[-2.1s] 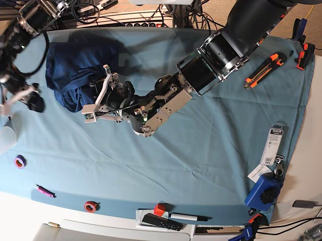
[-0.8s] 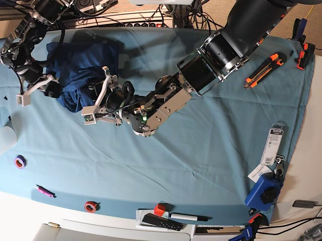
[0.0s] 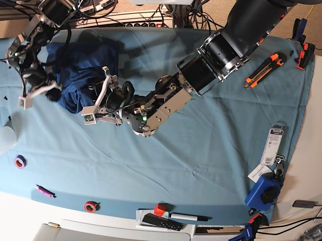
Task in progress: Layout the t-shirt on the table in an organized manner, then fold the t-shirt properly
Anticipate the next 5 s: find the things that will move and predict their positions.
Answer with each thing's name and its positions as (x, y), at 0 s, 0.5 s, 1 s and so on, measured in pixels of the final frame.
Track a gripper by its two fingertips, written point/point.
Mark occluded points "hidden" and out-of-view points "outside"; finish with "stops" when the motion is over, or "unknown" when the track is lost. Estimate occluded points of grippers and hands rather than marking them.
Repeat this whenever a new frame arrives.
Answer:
dark blue t-shirt: (84, 76) (84, 77) (84, 77) (84, 77) (84, 77) (84, 77) (84, 77) (83, 77) (81, 77) (66, 76) (50, 75)
robot's left gripper: (92, 97)/(89, 86) (94, 103)/(90, 92) (98, 96)/(98, 96) (108, 120)/(108, 120) (113, 127)/(104, 115) (133, 147)/(123, 136) stops
robot's right gripper: (60, 101)/(59, 101) (57, 102)/(57, 102) (57, 102)/(57, 102) (54, 101)/(53, 101) (55, 106)/(45, 101) (31, 91)/(24, 86) (56, 79)/(53, 75) (73, 86)/(69, 83) (56, 79)/(55, 78) (26, 77)/(24, 77) (19, 79)/(13, 77)

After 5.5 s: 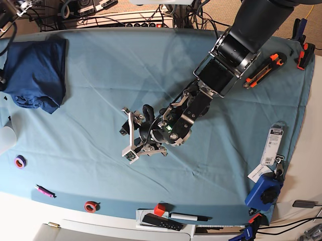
robot's left gripper: (133, 146)/(123, 136) (132, 145)/(122, 134) (106, 132)/(100, 119) (169, 118)/(161, 107) (206, 76)/(198, 69) (217, 28)/(211, 21) outside outside outside (205, 15)/(197, 11) (211, 19)/(203, 14)
robot's right gripper: (3, 86)/outside (2, 99)/outside outside (2, 100)/outside (38, 65)/(31, 65) (60, 39)/(54, 40) outside outside outside (119, 4)/(111, 2) outside

